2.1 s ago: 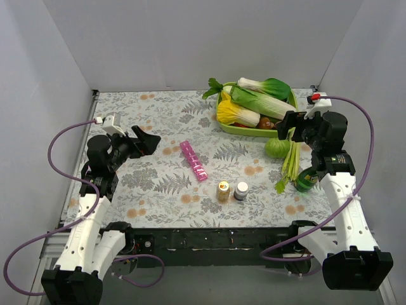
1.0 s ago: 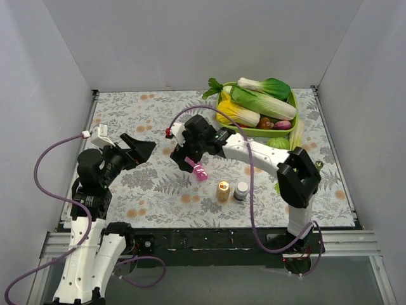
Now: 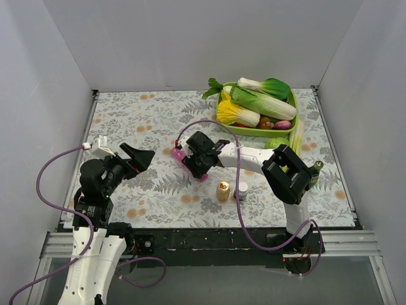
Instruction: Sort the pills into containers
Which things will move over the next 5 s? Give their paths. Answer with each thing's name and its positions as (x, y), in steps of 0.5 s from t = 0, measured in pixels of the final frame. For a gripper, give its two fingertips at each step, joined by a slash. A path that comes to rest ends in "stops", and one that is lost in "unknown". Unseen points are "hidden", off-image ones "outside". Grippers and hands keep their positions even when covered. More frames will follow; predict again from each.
pink pill organizer: (189, 165) (183, 176) (182, 182) (181, 182) (179, 182) stops
robot's left gripper: (138, 158)/(153, 150) (149, 173)/(160, 161) (150, 173)/(163, 161) (161, 171)/(168, 164) (169, 171)/(172, 166) (171, 175)/(174, 172) (172, 179)/(173, 177) stops
robot's right gripper: (195, 176)/(200, 169) (194, 184)/(196, 175) (196, 186)/(193, 173) (207, 188)/(203, 174) (202, 187)/(200, 173) (202, 189)/(199, 175) (200, 186)/(197, 172) (201, 184)/(198, 171) stops

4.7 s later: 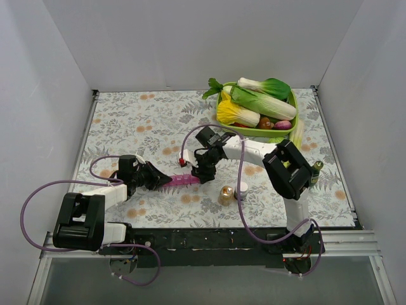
pink pill organizer: (178, 180) (178, 180) (178, 179) (182, 178) (186, 173) (187, 174) (186, 179) (186, 181) (185, 185) stops
robot's left gripper: (170, 179)/(171, 178) (170, 177)/(170, 176) (170, 176)/(171, 175) (162, 167)/(174, 159) (167, 155)/(180, 172) (181, 168)/(188, 190) (180, 165)/(187, 187) (183, 176)/(186, 185) (183, 180)/(186, 189) (183, 182)/(185, 191) (185, 182)/(188, 191)
robot's right gripper: (201, 182)/(200, 174) (201, 181)/(199, 174) (201, 180)/(200, 174) (204, 178)/(203, 170) (206, 172)/(203, 162) (206, 174)/(203, 165) (206, 177)/(203, 168) (206, 178)/(202, 169) (206, 183)/(202, 175) (205, 176)/(203, 169) (203, 166)/(204, 161)

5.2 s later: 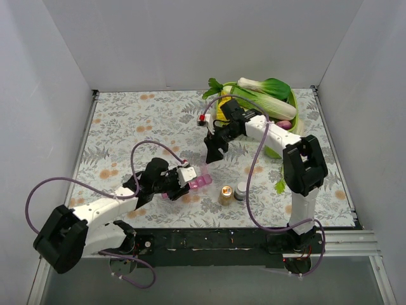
pink pill organizer: (187, 187) (187, 181) (186, 175) stops
clear bottle of yellow pills: (226, 196) (226, 196) (226, 196) (226, 196) (226, 196) hidden hidden (214, 170) (213, 167) (211, 160) (212, 166)
gold bottle cap: (226, 191) (226, 191) (226, 191) (226, 191) (226, 191) hidden hidden hidden hidden hidden (204, 164)
robot's left gripper: (185, 182)/(189, 191) (183, 166)/(192, 180) (185, 150)/(200, 167) (211, 180)/(220, 196) (220, 181)/(227, 202) (227, 182)/(232, 197) (229, 186)/(232, 195) (211, 164)/(217, 169) (200, 153)/(207, 153) (198, 150)/(204, 148) (185, 154)/(199, 166)
robot's right gripper: (206, 162)/(208, 152) (224, 166)/(225, 150) (236, 180)/(234, 160) (241, 184)/(241, 163) (242, 184)/(242, 163) (242, 184)/(242, 163) (242, 185)/(242, 165) (230, 185)/(226, 165) (210, 172)/(210, 156) (204, 167)/(205, 157) (210, 177)/(208, 165)

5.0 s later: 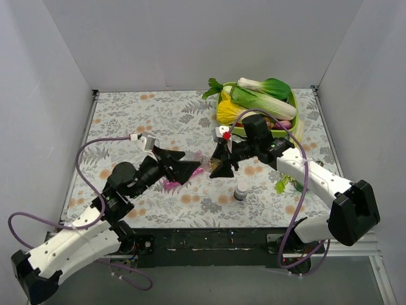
clear bottle of yellow pills: (212, 165) (213, 176) (213, 176) (214, 174) (214, 171) (215, 168) (215, 172) (215, 177) (215, 175) (215, 173) (215, 172)
gold bottle cap: (204, 163) (204, 177) (204, 177) hidden hidden (207, 165) (207, 171) (207, 176) hidden (207, 172) (207, 170)
robot's left gripper: (185, 153)/(200, 162) (202, 172)/(207, 198) (206, 171)/(209, 190) (205, 173)/(209, 180) (205, 169)/(211, 164) (186, 173)/(202, 166) (196, 169)/(204, 193) (206, 167)/(211, 187) (207, 170)/(211, 177) (203, 175)/(208, 170) (193, 177)/(206, 173)
robot's right gripper: (209, 175)/(207, 163) (214, 188)/(209, 175) (214, 188)/(209, 175) (213, 187)/(209, 174) (213, 179)/(213, 165) (215, 177)/(214, 164) (216, 186)/(213, 173) (216, 189)/(212, 176) (215, 187)/(212, 174) (213, 185)/(211, 172) (215, 182)/(214, 170)

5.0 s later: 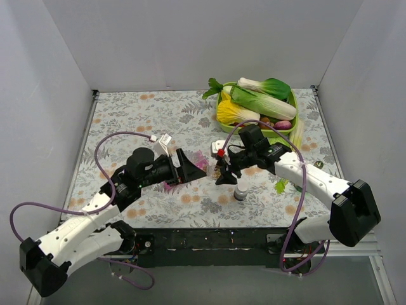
clear bottle of yellow pills: (215, 172) (216, 177) (216, 177) (217, 173) (221, 167) (229, 160) (232, 157) (243, 110) (273, 76) (265, 87) (247, 111)
gold bottle cap: (207, 170) (208, 175) (208, 176) hidden hidden (187, 195) stops
robot's left gripper: (193, 177)/(206, 173) (195, 166)/(203, 189) (206, 164)/(211, 185) (206, 170)/(210, 175) (199, 171)/(205, 168) (183, 195)/(191, 192) (178, 193)/(196, 188) (182, 171)/(199, 176) (180, 166)/(196, 172) (180, 164)/(197, 171) (170, 157)/(189, 169)
robot's right gripper: (215, 182)/(214, 170) (217, 187)/(214, 175) (217, 188)/(214, 175) (217, 185)/(215, 172) (218, 179)/(217, 166) (225, 169)/(227, 157) (227, 167)/(228, 155) (233, 128)/(235, 116) (266, 79)/(268, 64) (257, 98)/(256, 83) (239, 123)/(241, 111)

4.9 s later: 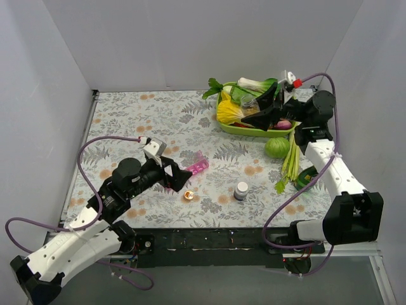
clear bottle of yellow pills: (250, 106) (227, 143) (225, 148) (225, 152) (229, 157) (230, 159) (231, 160) (229, 162) (224, 162) (217, 161) hidden
robot's left gripper: (173, 160)/(192, 171) (160, 158)/(182, 166) (171, 167)/(183, 184) (180, 171)/(183, 177) (178, 170)/(180, 177) (178, 162)/(182, 179) (181, 167)/(183, 177) (180, 173)/(181, 182) (177, 156)/(182, 178) (148, 140)/(171, 148) (135, 141)/(160, 144)
robot's right gripper: (242, 118)/(243, 105) (223, 153)/(222, 141) (223, 158)/(220, 146) (224, 163)/(221, 151) (226, 167)/(223, 155) (227, 168)/(223, 156) (228, 168)/(224, 156) (230, 173)/(226, 161) (225, 172)/(221, 161) (221, 170)/(217, 159) (222, 170)/(218, 160)

